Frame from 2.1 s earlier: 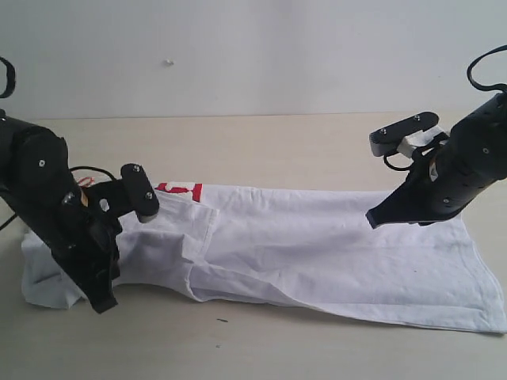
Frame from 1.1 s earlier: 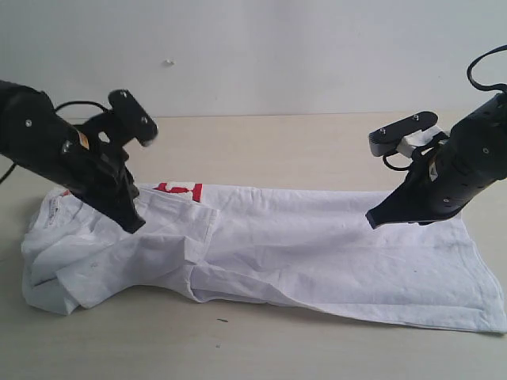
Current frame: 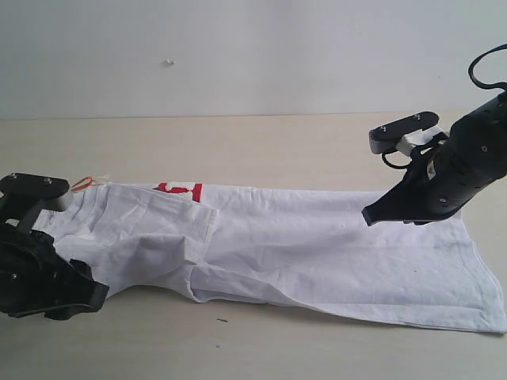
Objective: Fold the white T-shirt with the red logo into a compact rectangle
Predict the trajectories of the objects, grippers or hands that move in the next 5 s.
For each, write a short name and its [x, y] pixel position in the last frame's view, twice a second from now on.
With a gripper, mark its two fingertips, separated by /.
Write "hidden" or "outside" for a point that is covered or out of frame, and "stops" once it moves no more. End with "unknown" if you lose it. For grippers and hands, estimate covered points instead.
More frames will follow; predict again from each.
robot's left gripper: [68, 295]/[103, 304] [60, 307]/[95, 313] [73, 311]/[103, 315] [70, 314]/[104, 320] [66, 301]/[100, 305] [77, 292]/[100, 292] [111, 269]/[113, 269] [126, 251]/[127, 251] [111, 205]/[118, 204] [118, 189]/[145, 182] [102, 171]/[127, 166]

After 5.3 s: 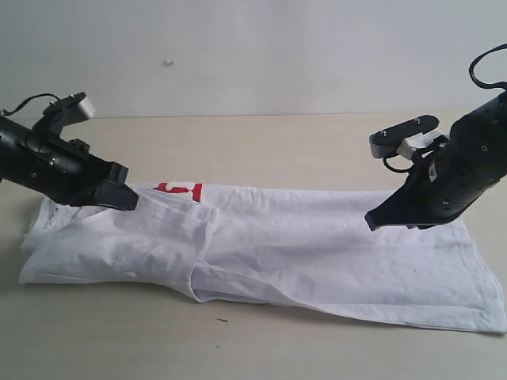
white T-shirt with red logo: [266, 251] [263, 249] [259, 246] [254, 244] [254, 244] [254, 244] [256, 244] [271, 243] [243, 238] [222, 234] [273, 234]
robot's left gripper: [134, 206]/[138, 206] [163, 232]/[173, 230] [156, 228]/[169, 223] [63, 173]/[78, 169] [14, 224]/[50, 211] [11, 249]/[42, 225] [44, 252]/[61, 223] [74, 259]/[85, 245] [57, 222]/[58, 220] [46, 157]/[48, 155] [200, 130]/[203, 127]
robot's right gripper: [406, 222]/[406, 222] [405, 222]/[406, 222] [412, 252]/[412, 252] [403, 239]/[403, 239] [400, 199]/[400, 198] [398, 193]/[399, 193] [394, 195]/[394, 195] [394, 194]/[394, 194] [394, 194]/[394, 194] [394, 195]/[394, 195] [401, 192]/[401, 192]

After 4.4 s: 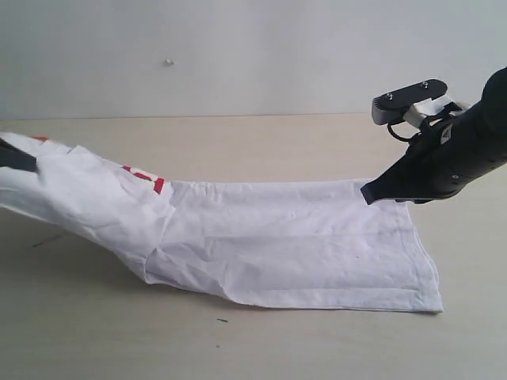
white T-shirt with red logo: [215, 234] [267, 234] [318, 234] [332, 244] [333, 245] [333, 245] [333, 245] [333, 245] [340, 248] [358, 268] [380, 290]
robot's left gripper: [36, 167]/[38, 165] [185, 126]/[187, 123] [322, 159]/[325, 158] [331, 187]/[369, 165] [297, 224]/[323, 225] [245, 197]/[261, 200] [250, 225]/[266, 229] [258, 236]/[273, 242] [244, 251]/[259, 259] [249, 258]/[263, 266] [241, 299]/[254, 308]
robot's right gripper: [394, 195]/[394, 195] [399, 193]/[399, 193] [412, 172]/[412, 172] [410, 168]/[410, 168] [422, 192]/[422, 192] [418, 223]/[421, 224] [383, 228]/[434, 239] [397, 251]/[404, 252] [405, 226]/[408, 226] [424, 293]/[427, 293] [458, 342]/[462, 341]

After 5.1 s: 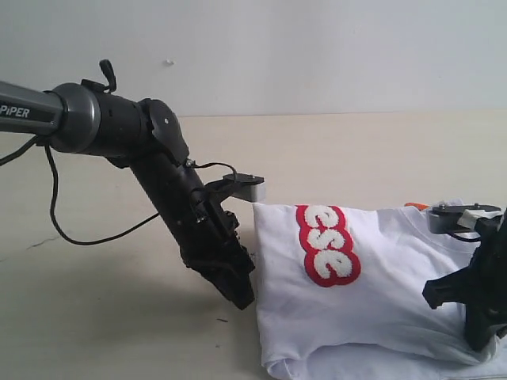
white T-shirt with red logo: [384, 294] [386, 295] [386, 295] [386, 296] [368, 288] [323, 283] [297, 274] [274, 263] [269, 260] stops
robot's left gripper: [238, 299]/[251, 309] [238, 273]/[251, 282] [288, 264]/[303, 270] [292, 316]/[307, 322] [267, 306]/[282, 313] [199, 278]/[213, 281] [195, 286]/[209, 289] [174, 283]/[188, 284] [188, 241]/[201, 238] [241, 282]/[255, 282] [239, 315]/[253, 317]
robot's right gripper: [468, 349]/[472, 348] [459, 337]/[505, 334] [449, 294]/[450, 294] [480, 344]/[480, 344] [505, 340]/outside [419, 301]/[419, 301] [398, 288]/[398, 288] [352, 249]/[352, 249] [365, 221]/[365, 221] [327, 265]/[327, 265] [342, 285]/[342, 285]

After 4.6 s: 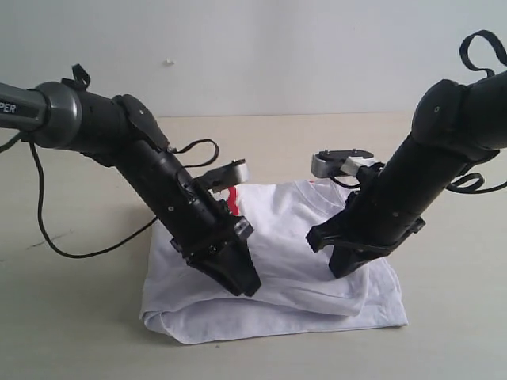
white T-shirt with red logo: [269, 260] [270, 259] [271, 258] [272, 258] [272, 258] [272, 258] [272, 258] [272, 258] [275, 262] [278, 264] [281, 264]
robot's left gripper: [244, 294]/[259, 295] [239, 315]/[253, 317] [242, 270]/[257, 274] [209, 203]/[209, 203] [170, 243]/[171, 244] [187, 266]/[209, 286] [219, 262]/[227, 298] [225, 292]/[226, 297] [229, 269]/[230, 274] [229, 269]/[230, 274] [232, 262]/[234, 267]
robot's right gripper: [330, 274]/[330, 274] [342, 284]/[342, 284] [342, 271]/[343, 271] [370, 225]/[370, 225] [376, 262]/[376, 262] [353, 273]/[378, 268] [351, 279]/[378, 274] [351, 282]/[378, 277] [345, 292]/[370, 286] [324, 338]/[324, 338] [260, 315]/[261, 315]

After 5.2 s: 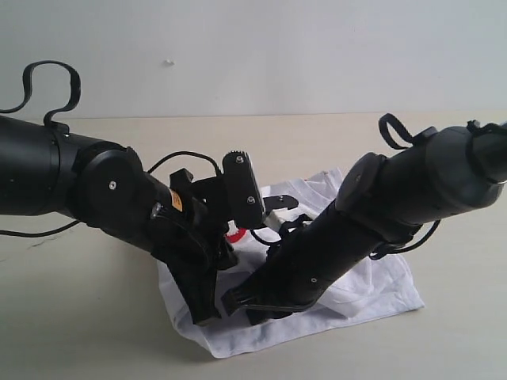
white T-shirt with red logo: [280, 264] [274, 264] [268, 263] [262, 263] [261, 264] [253, 273] [247, 281] [245, 293] [248, 278] [252, 265] [249, 260]
robot's left gripper: [232, 262]/[234, 267] [231, 287]/[233, 292] [223, 296]/[224, 301] [213, 273]/[214, 278] [206, 282]/[207, 287] [191, 291]/[192, 296] [180, 308]/[180, 313] [187, 351]/[189, 370] [168, 328]/[170, 361] [130, 273]/[139, 306] [115, 216]/[133, 249]
robot's right gripper: [246, 319]/[246, 319] [243, 315]/[243, 315] [245, 308]/[245, 308] [235, 346]/[235, 346] [233, 327]/[234, 327] [283, 305]/[284, 305] [296, 278]/[297, 277] [314, 261]/[315, 260] [311, 284]/[312, 284] [323, 280]/[324, 280] [329, 186]/[330, 186]

